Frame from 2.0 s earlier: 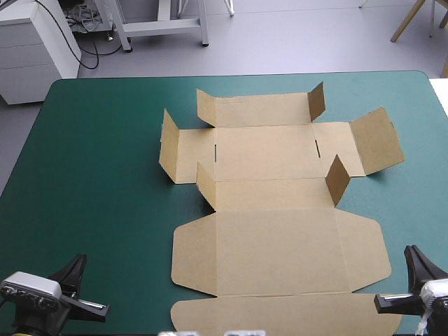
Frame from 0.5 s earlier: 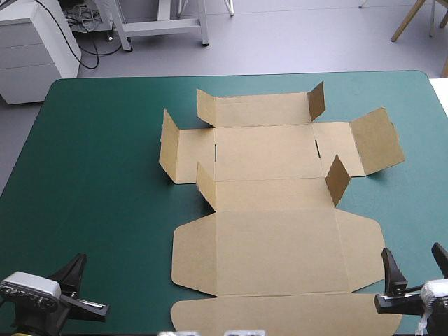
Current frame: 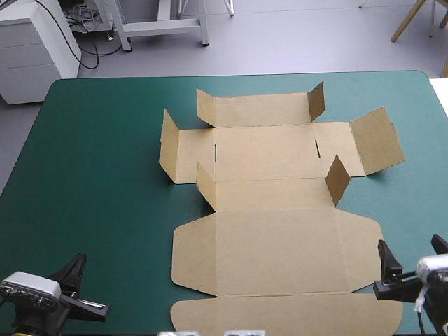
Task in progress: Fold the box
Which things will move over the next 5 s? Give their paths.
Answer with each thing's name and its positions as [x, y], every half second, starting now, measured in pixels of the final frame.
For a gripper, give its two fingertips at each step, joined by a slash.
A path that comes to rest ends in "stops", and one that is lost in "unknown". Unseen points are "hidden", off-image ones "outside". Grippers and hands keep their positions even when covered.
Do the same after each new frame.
brown cardboard box blank: [276, 211] [276, 211] [276, 211] [276, 211] [270, 214] [248, 221] [237, 224] [236, 222] [233, 222] stops
right gripper: [381, 241]/[435, 234] [363, 179]/[407, 174] [351, 181]/[382, 178] [339, 185]/[357, 182] [320, 182]/[324, 180] [278, 164]/[280, 160] [252, 159]/[253, 155] [244, 162]/[245, 158] [239, 163]/[239, 159] [238, 162]/[239, 151] [242, 160]/[245, 135]

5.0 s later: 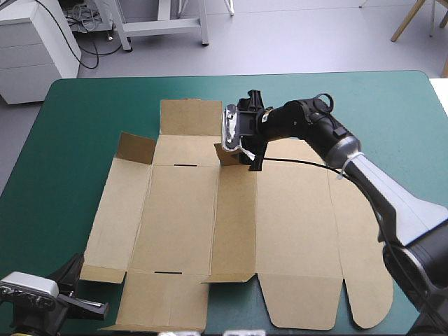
left gripper: [76, 253]/[83, 254] [76, 253]/[83, 254] [58, 251]/[95, 257] [31, 219]/[81, 226] [43, 207]/[88, 211] [84, 205]/[102, 198] [96, 224]/[104, 218] [106, 222]/[117, 215] [116, 220]/[130, 213] [121, 216]/[135, 207] [122, 210]/[131, 203]
right gripper: [242, 160]/[244, 136] [257, 149]/[268, 124] [278, 152]/[300, 131] [323, 192]/[345, 179] [344, 222]/[352, 217] [349, 232]/[353, 229] [351, 246]/[356, 243] stops

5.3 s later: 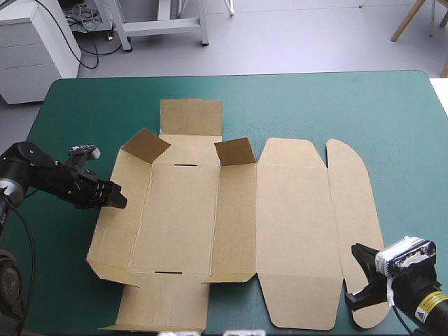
brown cardboard box blank: [234, 223] [233, 222] [233, 221] [234, 227] [234, 233] [234, 239] [233, 239] stops
left gripper: [123, 207]/[127, 203] [120, 204]/[124, 200] [117, 201]/[120, 198] [124, 198]/[127, 195] [134, 196]/[137, 193] [138, 190]/[142, 186] [118, 166]/[129, 159] [97, 142]/[115, 132] [74, 130]/[100, 119] [59, 182]/[80, 178] [73, 231]/[78, 234]
right gripper: [352, 247]/[357, 244] [352, 247]/[357, 244] [352, 247]/[357, 244] [352, 247]/[357, 244] [352, 247]/[357, 244] [352, 247]/[357, 244] [352, 247]/[357, 243] [353, 247]/[357, 243] [353, 246]/[358, 243] [350, 248]/[362, 241] [343, 249]/[373, 233]

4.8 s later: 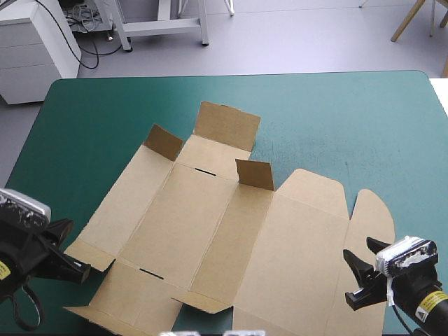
brown cardboard box blank: [230, 239] [230, 239] [230, 239] [231, 236] [233, 232] [234, 228] [236, 225] [239, 222] stops
left gripper: [68, 220]/[73, 223] [79, 247]/[84, 249] [80, 253]/[85, 255] [80, 255]/[86, 257] [82, 255]/[87, 257] [83, 255]/[88, 258] [83, 255]/[89, 258] [83, 255]/[89, 258] [77, 260]/[98, 267] [71, 264]/[108, 276] [66, 245]/[107, 251]
right gripper: [344, 251]/[368, 238] [341, 247]/[378, 227] [308, 205]/[343, 179] [285, 182]/[312, 158] [270, 173]/[286, 157] [255, 164]/[260, 156] [245, 160]/[245, 156] [239, 159]/[239, 155] [238, 146]/[248, 137] [237, 133]/[257, 119] [265, 137]/[288, 122]

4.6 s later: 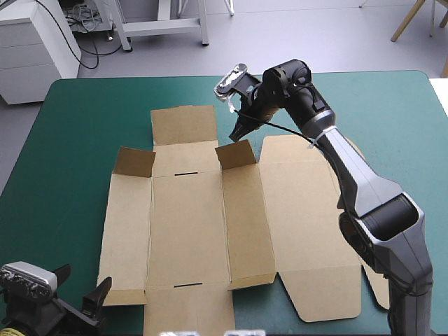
left gripper: [69, 265]/[110, 278] [65, 239]/[106, 244] [60, 221]/[99, 221] [57, 217]/[87, 215] [71, 219]/[89, 216] [97, 230]/[108, 226] [124, 236]/[138, 230] [136, 233]/[148, 227] [133, 228]/[140, 224] [136, 209]/[139, 207] [148, 164]/[152, 165]
right gripper: [237, 130]/[259, 116] [273, 139]/[296, 124] [308, 159]/[329, 146] [338, 194]/[350, 188] [356, 212]/[361, 209] [363, 220]/[369, 216] [365, 222]/[370, 218] stops

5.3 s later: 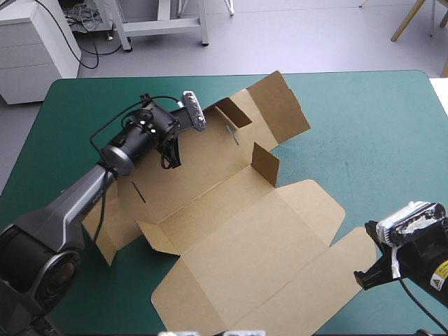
brown cardboard box blank: [234, 213] [247, 213] [257, 223] [253, 225] [254, 228] [255, 229] [254, 228] [251, 229] [248, 230] stops
left gripper: [162, 139]/[166, 141] [199, 127]/[200, 130] [227, 137]/[227, 141] [225, 148]/[226, 152] [231, 153]/[232, 157] [232, 154]/[233, 158] [228, 153]/[229, 157] stops
right gripper: [365, 224]/[370, 220] [365, 225]/[370, 221] [366, 224]/[371, 221] [389, 214]/[394, 212] [369, 197]/[396, 194] [354, 122]/[385, 119] [339, 123]/[353, 123] [334, 145]/[341, 147] [331, 169]/[334, 173] [316, 185]/[317, 190] [289, 194]/[291, 200]

